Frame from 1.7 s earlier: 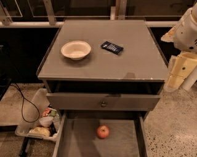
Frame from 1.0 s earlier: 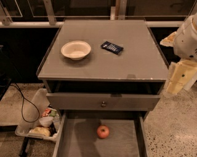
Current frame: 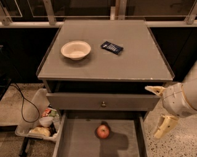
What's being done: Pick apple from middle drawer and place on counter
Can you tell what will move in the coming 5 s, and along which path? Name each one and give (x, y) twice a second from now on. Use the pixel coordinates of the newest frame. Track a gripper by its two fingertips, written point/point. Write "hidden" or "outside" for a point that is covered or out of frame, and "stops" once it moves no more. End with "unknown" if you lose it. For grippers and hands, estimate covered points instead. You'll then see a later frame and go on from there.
robot gripper: (145, 88)/(154, 137) (140, 94)/(145, 143) (137, 98)/(139, 144) (135, 101)/(134, 144) (133, 104)/(128, 143) (128, 107)/(124, 144) (123, 111)/(120, 146) (120, 115)/(117, 149) (119, 117)/(115, 150) (113, 117)/(110, 148) (109, 118)/(106, 147)

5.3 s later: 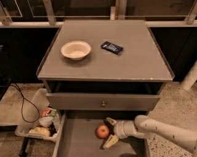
red apple: (103, 132) (103, 132) (103, 132) (103, 132) (104, 132) (108, 132) (112, 131) (118, 122) (123, 113) (127, 105) (131, 97)
robot gripper: (106, 118)/(104, 147) (104, 123)/(102, 141) (103, 124)/(101, 139) (104, 124)/(102, 139) (105, 124)/(102, 139) (109, 124)/(106, 140) (113, 122)/(110, 140) (118, 112)/(115, 131) (123, 102)/(121, 123) (127, 94)/(124, 116) (131, 85)/(128, 109)

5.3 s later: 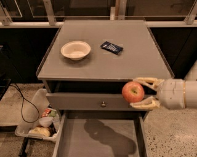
red apple: (133, 92) (138, 81) (137, 70) (138, 51) (140, 43) (136, 47) (132, 51) (131, 53) (131, 54) stops
robot gripper: (133, 80)/(130, 105) (138, 68)/(134, 93) (138, 57)/(133, 81) (141, 41)/(132, 62) (144, 33)/(133, 51) (140, 38)/(129, 54) (137, 43)/(125, 57) (136, 46)/(124, 59) (135, 47)/(124, 60) stops

